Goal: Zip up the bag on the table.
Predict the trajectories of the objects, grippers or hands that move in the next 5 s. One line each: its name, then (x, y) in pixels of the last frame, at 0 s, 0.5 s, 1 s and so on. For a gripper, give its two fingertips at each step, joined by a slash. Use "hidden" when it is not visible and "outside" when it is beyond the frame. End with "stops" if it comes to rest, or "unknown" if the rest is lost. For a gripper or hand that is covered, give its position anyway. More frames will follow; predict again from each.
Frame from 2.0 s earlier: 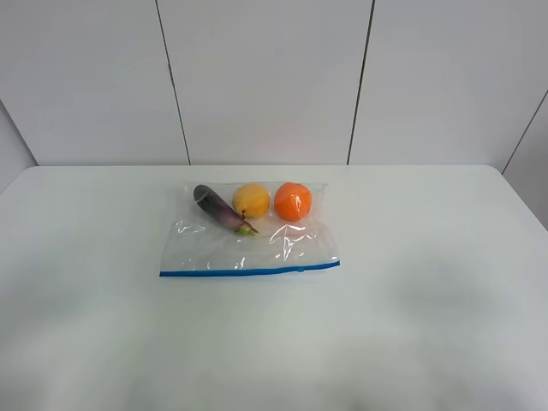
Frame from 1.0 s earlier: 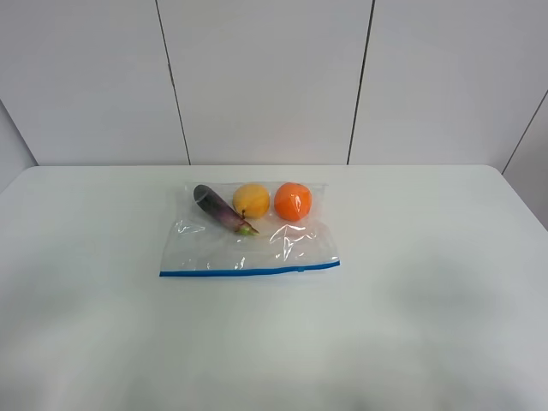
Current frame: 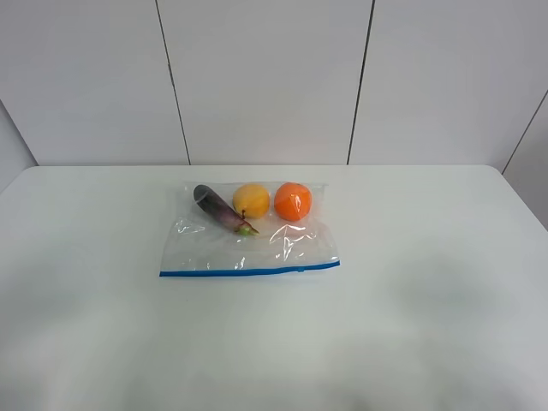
right gripper: outside outside outside outside outside (392, 223)/(440, 236) (369, 248)/(415, 262) (339, 249)/(380, 263) (317, 245)/(353, 265) (312, 250)/(335, 267) (320, 258)/(325, 262)

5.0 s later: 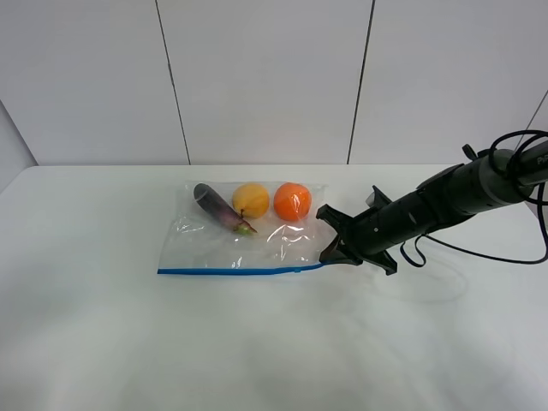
clear zip bag with blue zipper, holding produce: (247, 229) (247, 229) (247, 220) (249, 211) (252, 202) stops
right gripper: (320, 259)/(324, 262) (320, 259)/(324, 262) (319, 241)/(323, 246) (317, 227)/(322, 231) (316, 212)/(321, 217) (316, 206)/(320, 212) stops

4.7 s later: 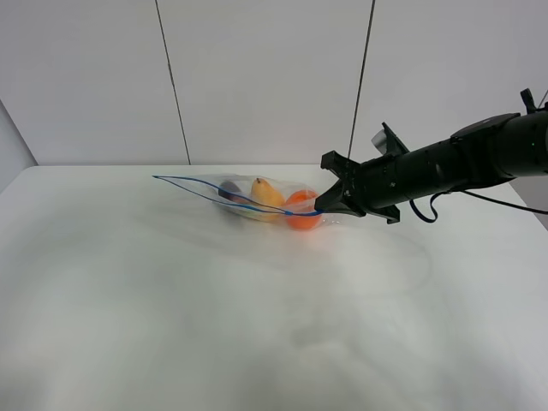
left gripper: outside outside outside (20, 178)/(10, 168) (27, 174)/(16, 164) (103, 193)/(76, 179) (169, 215)/(128, 195) (191, 234)/(148, 205) (220, 240)/(180, 206) (268, 240)/(232, 203) (305, 236)/(272, 201)

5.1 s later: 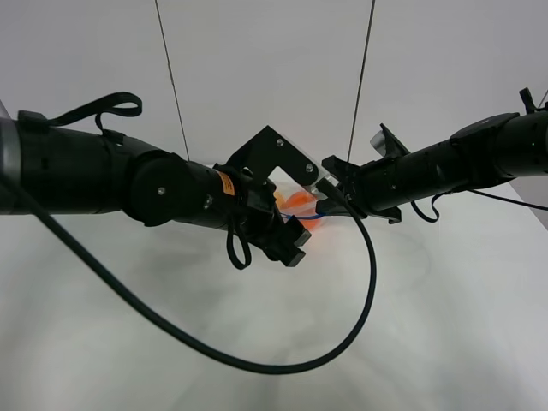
left gripper: (310, 235)/(277, 200) (316, 238)/(289, 200) (316, 243)/(294, 203) (313, 238)/(297, 209) (305, 223)/(299, 215) (298, 220)/(294, 214) (291, 217)/(289, 212) (274, 208)/(272, 204) (254, 201)/(252, 197) (236, 195)/(234, 192) (220, 191)/(219, 188)

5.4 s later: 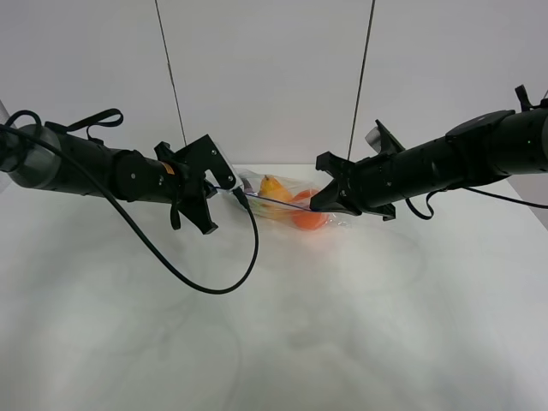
left gripper: (216, 190)/(214, 187) (200, 187)/(198, 183) (194, 186)/(193, 182) (193, 187)/(191, 183) (192, 190)/(188, 184) (189, 192)/(182, 182) (177, 201)/(170, 185) (149, 192)/(143, 174) (120, 183)/(115, 162) (90, 171)/(83, 146) (62, 142)/(51, 121)
right gripper: (310, 205)/(314, 211) (311, 207)/(315, 212) (312, 209)/(316, 213) (315, 210)/(319, 216) (319, 213)/(323, 218) stops

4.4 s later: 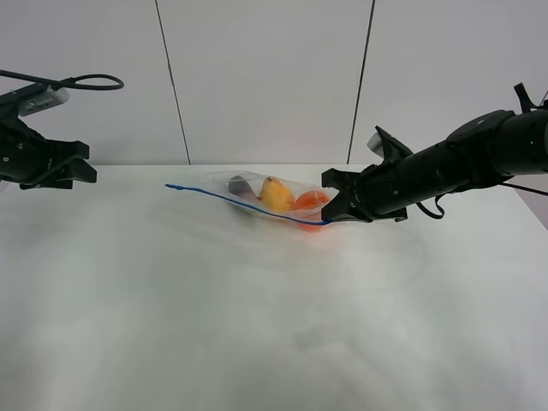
left gripper: (96, 176)/(89, 151) (67, 148)/(57, 126) (39, 120)/(25, 101) (18, 94)/(6, 68) outside outside outside outside outside outside outside

